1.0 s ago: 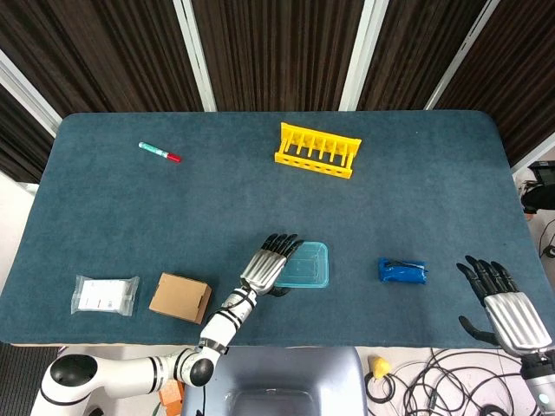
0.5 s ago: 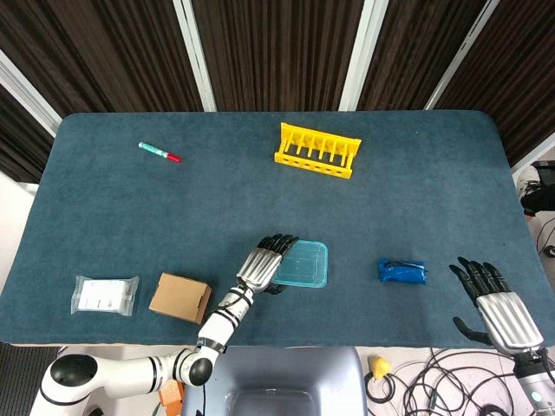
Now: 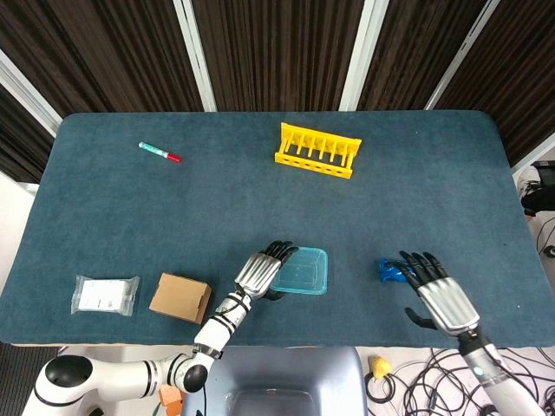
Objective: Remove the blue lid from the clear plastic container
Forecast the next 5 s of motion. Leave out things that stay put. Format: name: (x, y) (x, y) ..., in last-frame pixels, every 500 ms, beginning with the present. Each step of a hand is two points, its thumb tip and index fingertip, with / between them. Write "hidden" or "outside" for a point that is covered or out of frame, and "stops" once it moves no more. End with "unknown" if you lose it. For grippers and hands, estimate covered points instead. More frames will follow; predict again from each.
blue plastic lid: (300, 270) (300, 277) (297, 277) (296, 277) (296, 276) (297, 276) (299, 276) (299, 276) (297, 276) (296, 278) (294, 282)
clear plastic container: (300, 271) (300, 278) (297, 278) (296, 278) (296, 277) (297, 277) (299, 277) (299, 277) (297, 277) (296, 280) (293, 284)
left robot hand: (283, 295)/(297, 249) (282, 300)/(299, 254) (281, 301)/(298, 255) (280, 301)/(297, 255) (279, 301)/(295, 256) (279, 301)/(296, 257) (280, 301)/(296, 258) (280, 301)/(297, 258) (278, 301)/(295, 259) (275, 305)/(295, 262) (274, 307)/(294, 264)
right robot hand: (407, 309)/(391, 263) (337, 304)/(325, 277) (319, 305)/(310, 281) (315, 305)/(307, 281) (316, 302)/(309, 277) (316, 301)/(310, 275) (318, 300)/(312, 274) (320, 299)/(314, 273) (319, 297)/(312, 270) (318, 299)/(306, 270) (313, 305)/(297, 277)

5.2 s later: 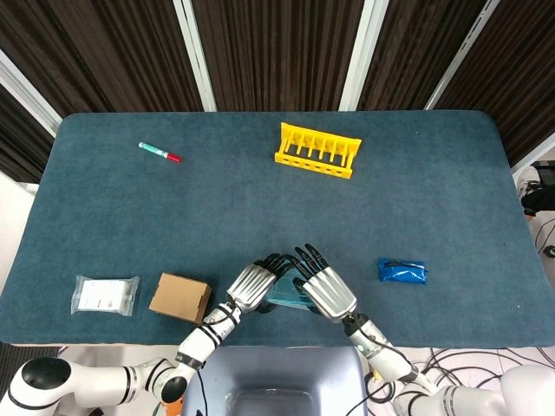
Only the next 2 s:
blue plastic lid: (293, 283) (291, 279) (300, 283) (349, 262) (365, 271)
clear plastic container: (292, 285) (290, 281) (289, 283) (293, 271) (293, 271)
left robot hand: (273, 308)/(293, 264) (270, 301)/(290, 248) (246, 270)/(258, 224) (232, 263)/(244, 218) (225, 270)/(238, 224)
right robot hand: (310, 308)/(294, 281) (311, 309)/(294, 283) (319, 313)/(300, 285) (362, 283)/(353, 259) (372, 289)/(363, 267)

